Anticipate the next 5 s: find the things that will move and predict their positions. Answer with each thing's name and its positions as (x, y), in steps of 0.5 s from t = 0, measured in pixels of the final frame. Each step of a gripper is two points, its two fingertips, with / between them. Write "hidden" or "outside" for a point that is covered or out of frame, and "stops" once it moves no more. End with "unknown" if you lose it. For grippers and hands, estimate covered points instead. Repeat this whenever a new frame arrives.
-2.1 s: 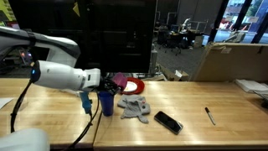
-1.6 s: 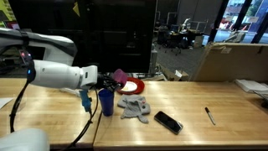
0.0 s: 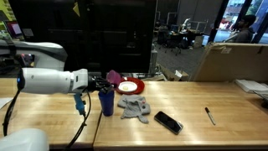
pink translucent bowl: (113, 79) (115, 79) (116, 78) (116, 78) (116, 79) (117, 79) (117, 80) (117, 80) (117, 80) (119, 82) (124, 86)
gripper: (117, 86)/(116, 86) (117, 87)/(117, 86) (118, 85)/(118, 85) (120, 85)/(119, 85) (119, 86)/(119, 86) (119, 87)/(119, 86) (119, 87)/(119, 87) (119, 87)/(119, 87) (119, 87)/(119, 87) (122, 89)/(122, 88) (127, 93)/(126, 93)

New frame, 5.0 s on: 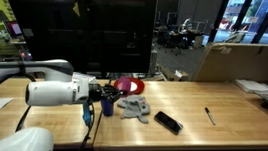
pink translucent bowl: (124, 86) (122, 84) (119, 80) (118, 79) (117, 79) (117, 79) (116, 79) (116, 79) (116, 80) stops
gripper: (127, 93)/(126, 93) (125, 91)/(125, 90) (123, 86)/(122, 85) (121, 85)/(121, 84) stops

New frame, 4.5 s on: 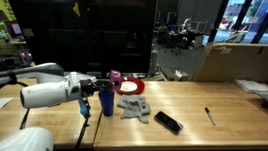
pink translucent bowl: (116, 81) (117, 81) (118, 82) (119, 83) (120, 84) (118, 83) (115, 80) (111, 77) (106, 76) (101, 76) (85, 76)
gripper: (118, 83)/(118, 83) (119, 84)/(119, 84) (120, 85)/(120, 84) (121, 85)/(121, 85) (122, 85)/(122, 85) (123, 85)/(122, 85) (120, 83)/(120, 83) (115, 82)/(114, 82) (110, 85)/(110, 84) (106, 86)/(106, 85) (92, 86)/(92, 85)

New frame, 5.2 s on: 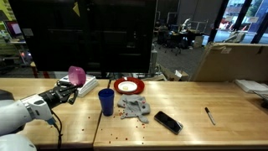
pink translucent bowl: (77, 76) (66, 80) (55, 84) (49, 86) (45, 90) (46, 93) (47, 96) (49, 96) (51, 94) (50, 95) (48, 97)
gripper: (85, 86)/(85, 86) (65, 89)/(64, 89) (59, 94)/(59, 94) (55, 96)/(55, 96) (50, 99)/(50, 98) (49, 103)/(48, 103) (51, 106)/(51, 106) (50, 108)/(50, 107) (54, 104)/(54, 104) (58, 102)/(57, 101) (53, 104)/(52, 104)

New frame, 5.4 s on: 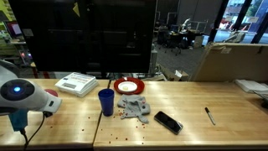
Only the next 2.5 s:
pink translucent bowl: (47, 99) (46, 102) hidden hidden hidden (47, 104)
gripper: (50, 108)/(49, 107) (48, 111)/(48, 110) (49, 114)/(45, 107) (53, 117)/(48, 103) stops

